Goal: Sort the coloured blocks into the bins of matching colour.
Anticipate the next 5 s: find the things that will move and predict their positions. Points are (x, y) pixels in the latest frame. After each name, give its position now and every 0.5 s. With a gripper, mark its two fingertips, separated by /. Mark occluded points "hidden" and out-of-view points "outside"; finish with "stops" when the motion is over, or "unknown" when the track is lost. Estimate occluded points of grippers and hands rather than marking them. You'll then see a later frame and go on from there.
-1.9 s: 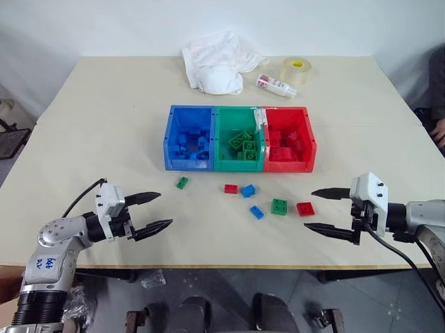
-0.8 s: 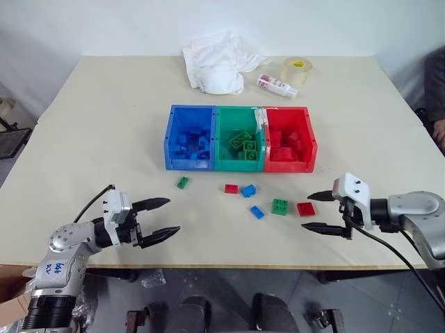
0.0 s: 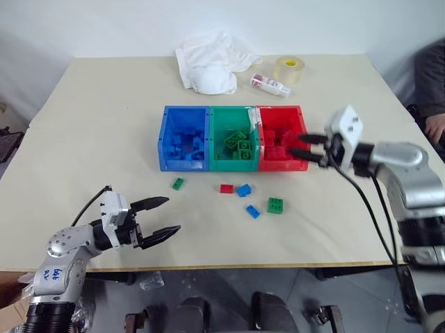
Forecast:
large red block: (290, 141) (283, 137) (282, 137) (283, 137) (281, 137) hidden (280, 137) stops
large green block: (275, 205) (276, 206) (276, 206) (277, 206) (271, 197) (244, 157) (228, 153) stops
narrow blue block: (253, 212) (254, 212) (254, 212) (254, 212) (252, 212) (252, 212) (252, 212) (253, 212) (254, 212) (254, 212) (243, 194)
left gripper: (170, 198)/(181, 226) (171, 196)/(183, 223) (172, 195)/(184, 222) (172, 196)/(184, 222) (172, 196)/(185, 223) (173, 194)/(187, 220) (177, 192)/(191, 219) stops
right gripper: (297, 137)/(287, 151) (295, 119)/(277, 145) (307, 200)/(302, 231) (283, 196)/(277, 222) (270, 188)/(265, 205) (250, 132)/(238, 151) (254, 141)/(242, 170) (271, 171)/(262, 202) (275, 200)/(268, 230) (252, 198)/(246, 217) (244, 189)/(239, 198)

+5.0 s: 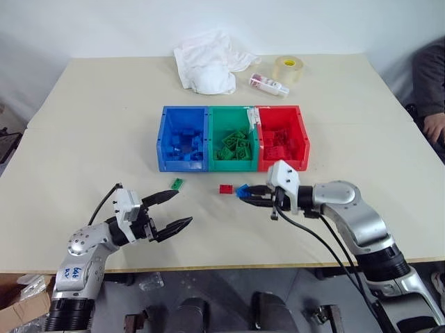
narrow blue block: (243, 194) (214, 175) (186, 157) (189, 156) (189, 156) (190, 156) (191, 156) (188, 157) (186, 157) (184, 157) (191, 156)
blue block: (243, 191) (241, 191) (240, 191) (243, 191) (243, 191) (244, 191) (244, 191) (218, 163) (194, 150) (191, 148) (199, 148)
left gripper: (179, 191)/(193, 218) (182, 189)/(197, 215) (185, 187)/(200, 212) (187, 184)/(201, 210) (186, 182)/(200, 208) (185, 183)/(200, 210) (184, 186)/(199, 212) (184, 185)/(199, 211) (185, 182)/(200, 208) (188, 181)/(204, 207) (202, 187)/(215, 216)
right gripper: (244, 189)/(239, 198) (225, 161)/(217, 176) (205, 133)/(195, 154) (267, 182)/(261, 203) (281, 189)/(275, 209) (255, 183)/(250, 202) (242, 185)/(239, 199) (217, 155)/(212, 170) (197, 121)/(186, 142) (240, 167)/(234, 189) (281, 189)/(276, 211)

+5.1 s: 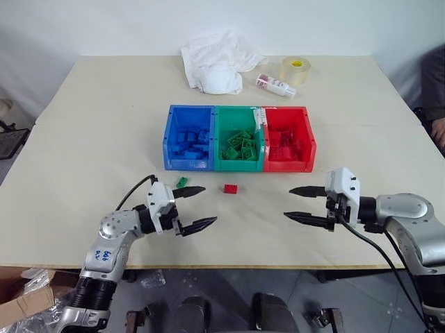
small red block: (230, 189) (232, 189) (236, 189) (274, 151) (282, 135) (281, 137) (284, 139) stops
small green block: (182, 182) (184, 182) (186, 182) hidden (187, 181) hidden hidden (183, 182) (183, 182) (183, 182) (199, 165)
left gripper: (206, 188)/(218, 218) (227, 184)/(239, 209) (237, 185)/(242, 193) (273, 148)/(280, 154) (289, 114)/(308, 130) (246, 146)/(259, 173) (196, 177)/(208, 206) (176, 181)/(192, 206) (173, 178)/(190, 199) (181, 178)/(189, 188) (196, 162)/(201, 169)
right gripper: (289, 191)/(283, 213) (294, 189)/(287, 212) (303, 190)/(293, 212) (319, 189)/(306, 209) (325, 183)/(308, 201) (317, 174)/(299, 199) (300, 164)/(286, 191) (292, 163)/(281, 191) (293, 168)/(281, 195) (296, 169)/(283, 196) (300, 172)/(285, 197)

